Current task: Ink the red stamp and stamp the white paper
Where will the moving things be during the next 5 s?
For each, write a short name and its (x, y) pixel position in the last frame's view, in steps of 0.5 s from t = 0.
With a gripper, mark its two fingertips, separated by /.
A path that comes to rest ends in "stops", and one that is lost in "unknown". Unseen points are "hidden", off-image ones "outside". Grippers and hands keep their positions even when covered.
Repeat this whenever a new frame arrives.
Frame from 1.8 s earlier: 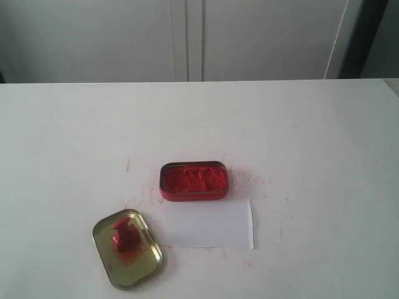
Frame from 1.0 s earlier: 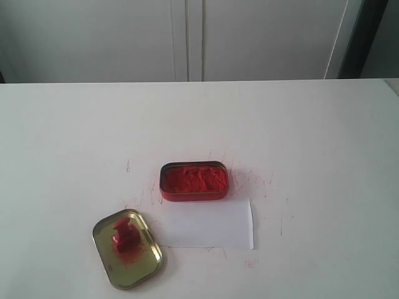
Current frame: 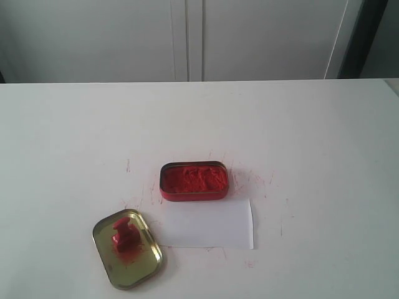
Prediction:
robot's right gripper: outside outside outside outside outside (394, 153)/(394, 153) (366, 152)/(367, 152) (306, 154)/(306, 154) (248, 161)/(248, 161) (195, 178)/(195, 178) (130, 195)/(130, 195)

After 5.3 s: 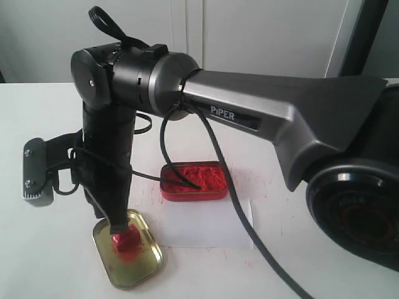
red stamp: (126, 234) (126, 234) (126, 234) (126, 236) (126, 239) (124, 210) (153, 183) (190, 156) (190, 178) stops
robot's right gripper: (105, 214)/(105, 214) (129, 226)/(121, 217) (123, 239)/(113, 227) (126, 244)/(117, 232) (126, 236)/(123, 230) (115, 214)/(115, 207) (159, 174)/(162, 170) (184, 156)/(189, 152) (188, 177)/(193, 174) (192, 188)/(196, 184) (190, 184)/(194, 180)

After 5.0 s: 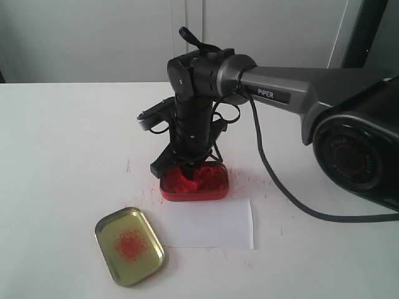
red stamp: (190, 179) (190, 175) (189, 172) (182, 175) (182, 174) (180, 178) (180, 177) (184, 170) (188, 164) (192, 170) (198, 191)
red ink paste tin: (194, 181) (194, 177) (192, 175) (184, 180) (183, 180) (181, 183) (181, 182) (184, 178) (186, 176) stops
robot's right gripper: (190, 184)/(194, 180) (189, 176)/(194, 173) (186, 169)/(191, 166) (175, 175)/(180, 172) (177, 172)/(183, 170) (176, 177)/(181, 175) (175, 175)/(180, 173) (175, 166)/(180, 164) (185, 163)/(190, 161) (188, 160)/(193, 158) (188, 189)/(193, 186)

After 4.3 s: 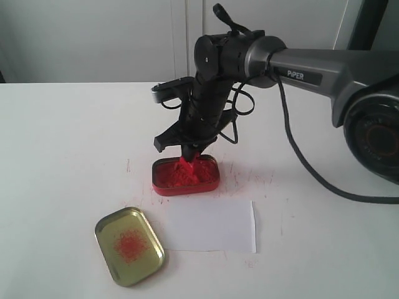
red stamp: (190, 161) (196, 183) (202, 204) (204, 213) (204, 214) (204, 215) (204, 216) (204, 216) (204, 216) (202, 214) (199, 198)
robot's right gripper: (185, 159)/(190, 157) (178, 172)/(183, 168) (199, 206)/(205, 202) (200, 212)/(205, 209) (203, 224)/(208, 220) (203, 225)/(209, 222) (203, 225)/(208, 222) (201, 226)/(206, 222) (200, 220)/(205, 217) (196, 211)/(202, 208) (194, 197)/(199, 195)

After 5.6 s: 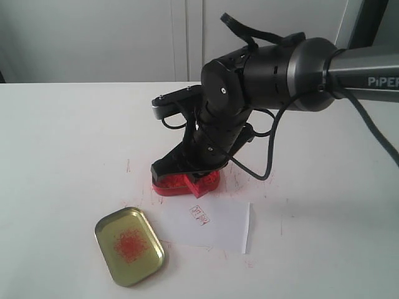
red stamp: (196, 183) (183, 188) (214, 177) (246, 167) (254, 161) (241, 168) (239, 175) (245, 176) stops
robot's right gripper: (192, 179)/(198, 176) (179, 182)/(185, 180) (191, 164)/(197, 164) (242, 169)/(247, 171) (250, 144)/(255, 146) (237, 160)/(241, 163) (235, 170)/(239, 173) (239, 162)/(252, 173) (251, 147)/(268, 159) (268, 164)/(268, 164) (271, 170)/(271, 170)

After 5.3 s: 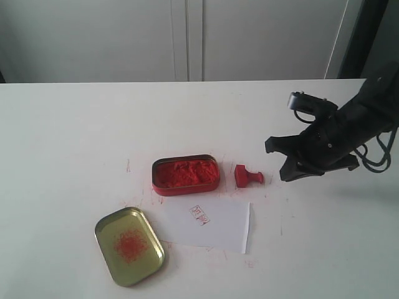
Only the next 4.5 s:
robot's right gripper: (279, 177)/(279, 177) (328, 181)/(328, 181) (337, 187)/(337, 187) (346, 185)/(346, 185) (364, 202)/(364, 202) (394, 183)/(394, 183) outside outside outside outside

